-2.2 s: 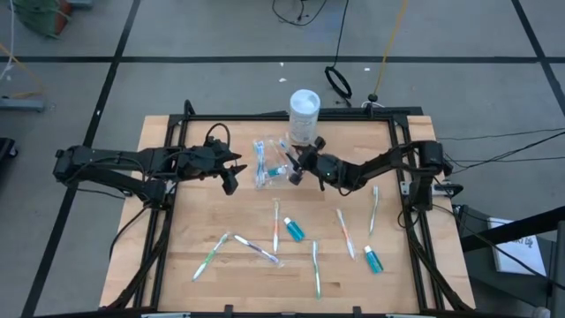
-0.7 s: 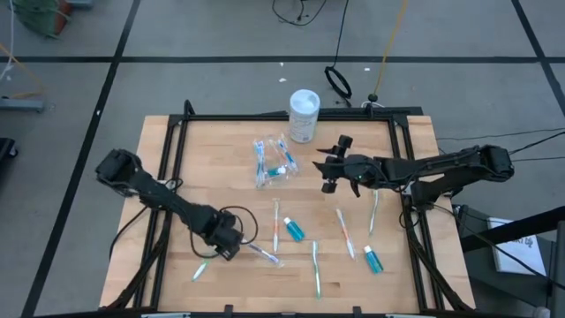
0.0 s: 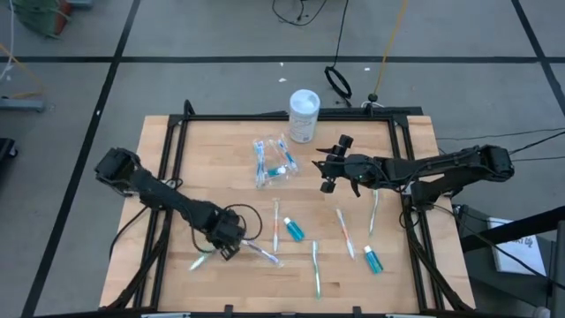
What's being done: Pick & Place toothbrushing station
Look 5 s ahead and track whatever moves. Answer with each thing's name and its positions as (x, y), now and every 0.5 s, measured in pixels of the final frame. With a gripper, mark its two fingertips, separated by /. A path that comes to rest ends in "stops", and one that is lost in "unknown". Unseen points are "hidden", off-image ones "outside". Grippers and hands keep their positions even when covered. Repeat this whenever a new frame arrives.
green and white toothbrush: (210, 253) (224, 210) (237, 168) (252, 160) (261, 162) (264, 163) stops
pale green toothbrush: (373, 210) (373, 210) (373, 210) (373, 210) (373, 210) (373, 210) (374, 212) (373, 211) (365, 201) (340, 179) (316, 197)
robot's left gripper: (218, 241)/(219, 241) (242, 173)/(243, 175) (249, 144)/(250, 144) (256, 153)/(258, 154) (261, 162)/(263, 163) (261, 166)/(265, 170) (258, 157)/(263, 162) stops
robot's right gripper: (314, 159)/(318, 149) (313, 159)/(318, 150) (310, 169)/(313, 159) (317, 174)/(321, 165) (336, 177)/(342, 170) (368, 180)/(377, 176) (365, 196)/(373, 193) (365, 195)/(369, 193) (352, 193)/(352, 193) (321, 169)/(321, 169) (298, 153)/(298, 153)

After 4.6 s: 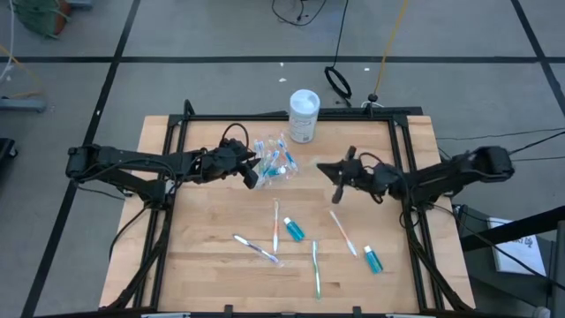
pale green toothbrush: (335, 174) (311, 202) (314, 205) (313, 206) (311, 207) (308, 199) (301, 174) (296, 151) (296, 153) stops
robot's left gripper: (257, 154)/(261, 159) (257, 154)/(261, 159) (257, 155)/(261, 160) (257, 155)/(261, 160) (257, 156)/(261, 161) (257, 156)/(261, 161) (257, 156)/(261, 161) (256, 154)/(260, 159) (256, 154)/(260, 159) (259, 159)/(262, 164) (266, 205)/(267, 210)
robot's right gripper: (317, 164)/(317, 164) (294, 157)/(294, 157) (310, 173)/(314, 167) (318, 186)/(325, 181) (308, 187)/(312, 184) (306, 179)/(306, 179) (303, 144)/(303, 144) (302, 134)/(302, 134) (301, 147)/(301, 147) (299, 157)/(301, 153) (308, 147)/(311, 139)

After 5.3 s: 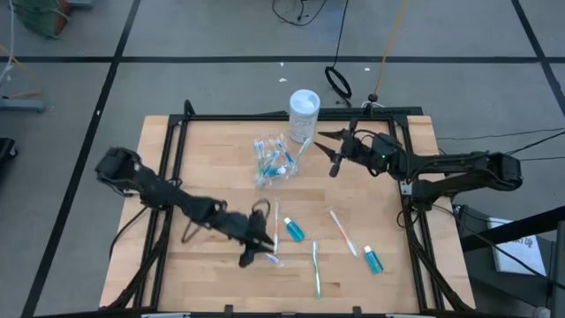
purple and white toothbrush: (258, 250) (260, 254) (265, 249) (269, 244) (272, 239) (271, 239) (270, 239) (263, 235) (252, 228) (243, 224) (240, 221)
orange and white toothbrush: (275, 226) (275, 226) (276, 226) (277, 225) (277, 225) (277, 225) (277, 225) (275, 222) (272, 219) (270, 211) (271, 195)
robot's left gripper: (274, 245)/(273, 252) (264, 262)/(262, 269) (268, 258)/(268, 258) (263, 206)/(263, 207) (279, 221)/(279, 228) (284, 224)/(285, 234) (282, 209)/(285, 214) (273, 209)/(278, 215) (273, 207)/(273, 207) (279, 195)/(279, 195) (266, 154)/(266, 154)

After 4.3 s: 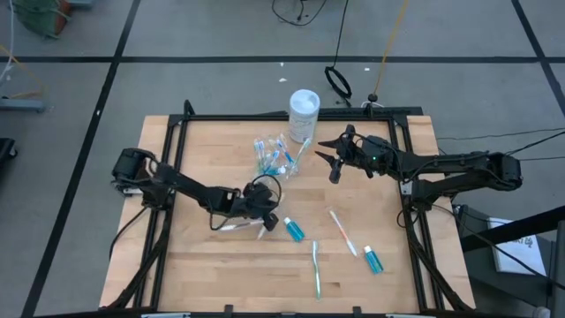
orange and white toothbrush: (270, 217) (271, 202) (271, 186) (272, 170) stops
robot's left gripper: (278, 204)/(278, 204) (270, 164)/(270, 164) (267, 147)/(267, 147) (270, 152)/(270, 152) (261, 161)/(261, 161) (263, 165)/(264, 166) (261, 162)/(268, 169) (282, 199)/(281, 210) (286, 216)/(283, 226) stops
robot's right gripper: (316, 150)/(319, 143) (316, 150)/(319, 143) (316, 150)/(319, 143) (316, 150)/(319, 143) (316, 151)/(319, 144) (316, 155)/(319, 148) (318, 165)/(321, 158) (319, 177)/(321, 171) stops

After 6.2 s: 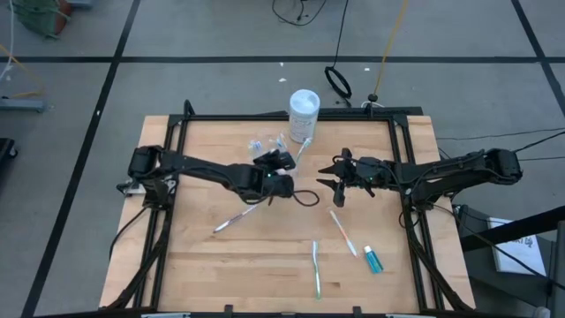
teal bottle with white cap: (281, 169) (267, 161) (267, 164) hidden hidden hidden hidden hidden hidden hidden hidden
robot's left gripper: (277, 150)/(272, 151) (267, 154)/(262, 154) (268, 161)/(263, 161) (270, 160)/(261, 161) (284, 166)/(276, 172) (286, 170)/(281, 177) (288, 183)/(285, 191) (280, 165)/(278, 173) (280, 172)/(278, 180) (278, 163)/(276, 171) (277, 171)/(276, 179)

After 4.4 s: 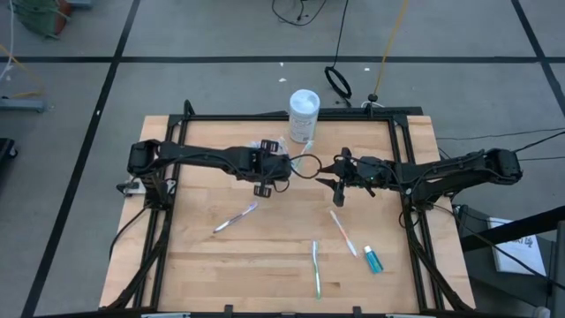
robot's left gripper: (274, 162)/(273, 171) (280, 172)/(279, 180) (274, 160)/(273, 168) (272, 155)/(272, 163) (293, 165)/(293, 174) (288, 164)/(287, 173) (282, 163)/(282, 171) (277, 158)/(277, 166) (274, 159)/(274, 168) (278, 165)/(279, 173) (281, 166)/(282, 174)

